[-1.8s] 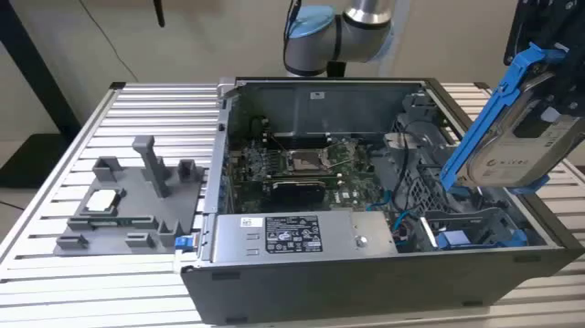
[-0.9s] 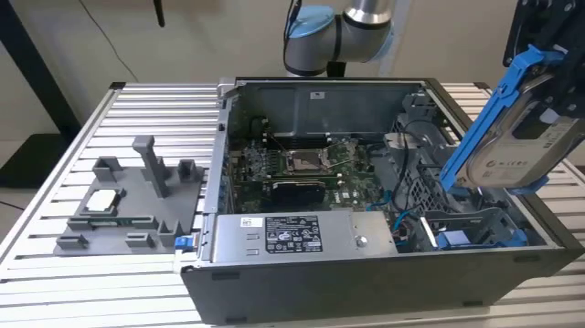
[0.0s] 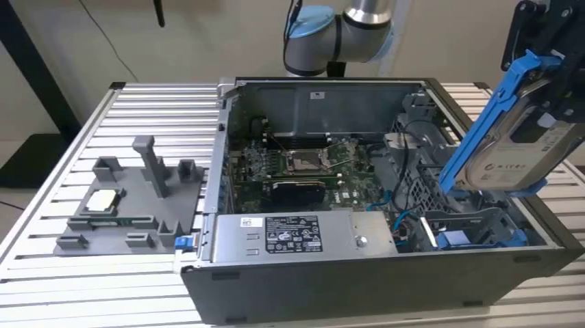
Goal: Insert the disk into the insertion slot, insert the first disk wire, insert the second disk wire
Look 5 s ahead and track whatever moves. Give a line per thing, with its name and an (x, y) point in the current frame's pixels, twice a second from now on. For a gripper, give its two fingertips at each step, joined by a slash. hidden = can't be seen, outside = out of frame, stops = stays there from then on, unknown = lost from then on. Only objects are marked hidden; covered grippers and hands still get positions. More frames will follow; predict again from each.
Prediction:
hard disk in blue caddy: (516, 135) (514, 138) (513, 141) (511, 144) (510, 146) (509, 148) (508, 149) (507, 151) (505, 155) (502, 160) (499, 166)
gripper: (506, 123)/(521, 138) (505, 126)/(519, 141) (503, 129)/(517, 144) (501, 132)/(516, 147) (500, 134)/(514, 149) (499, 136)/(513, 151) (498, 137)/(511, 152) (497, 138)/(510, 153) (495, 141)/(509, 156) (492, 146)/(505, 161) (490, 153)/(503, 168)

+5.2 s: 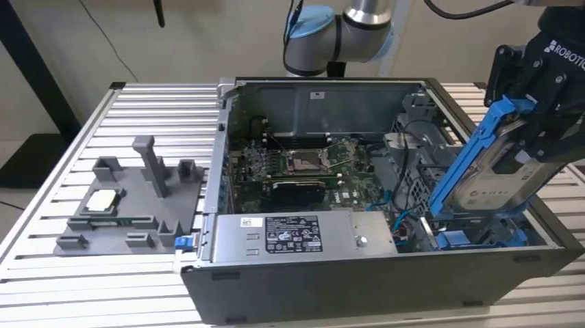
hard disk in blue caddy: (498, 169) (495, 175) (492, 180) (490, 184) (489, 188) (487, 192) (484, 197) (482, 200) (479, 206) (470, 218) (457, 237)
gripper: (489, 155)/(502, 170) (487, 162)/(500, 177) (486, 167)/(498, 182) (486, 171)/(498, 187) (485, 173)/(498, 189) (483, 176)/(495, 191) (479, 180)/(491, 195) (476, 184)/(486, 200) (474, 186)/(485, 201) (473, 185)/(486, 203) (475, 179)/(490, 200)

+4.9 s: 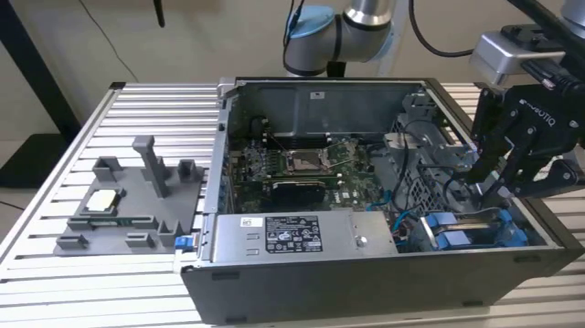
gripper: (474, 181)/(488, 202) (473, 174)/(487, 194) (464, 163)/(476, 183) (460, 163)/(471, 183) (459, 164)/(470, 184) (457, 165)/(466, 182) (459, 169)/(462, 175) (459, 169)/(462, 175) (460, 170)/(463, 177) (462, 175)/(465, 181) (465, 179)/(468, 185)

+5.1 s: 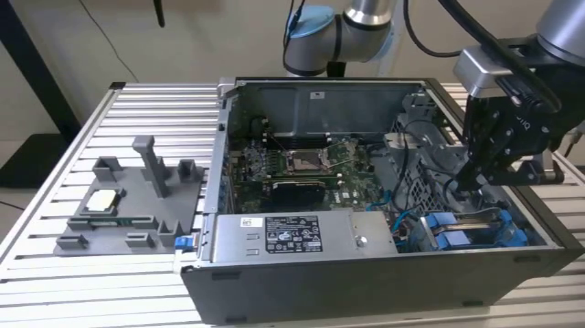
black disk wire: (444, 173) (445, 174) (446, 176) (447, 176) (447, 177) (448, 178) (449, 179) (450, 179) (451, 179) (453, 179) (456, 179)
gripper: (465, 180)/(469, 186) (468, 184)/(472, 190) (470, 188)/(474, 194) (474, 193)/(478, 199) (476, 196)/(480, 202) (476, 196)/(480, 202) (476, 198)/(481, 204) (477, 202)/(481, 207) (478, 205)/(482, 211) (480, 209)/(485, 215) (487, 208)/(491, 214)

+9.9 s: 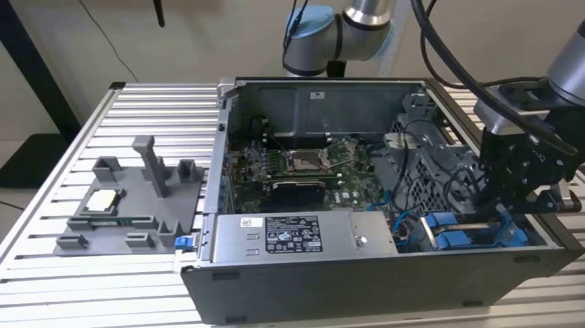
gripper: (482, 205)/(489, 215) (490, 195)/(497, 206) (496, 187)/(504, 198) (500, 182)/(508, 193) (501, 182)/(510, 193) (508, 182)/(517, 192) (516, 180)/(524, 191) (518, 178)/(527, 189) (519, 176)/(528, 187) (517, 171)/(525, 182) (515, 170)/(523, 181)

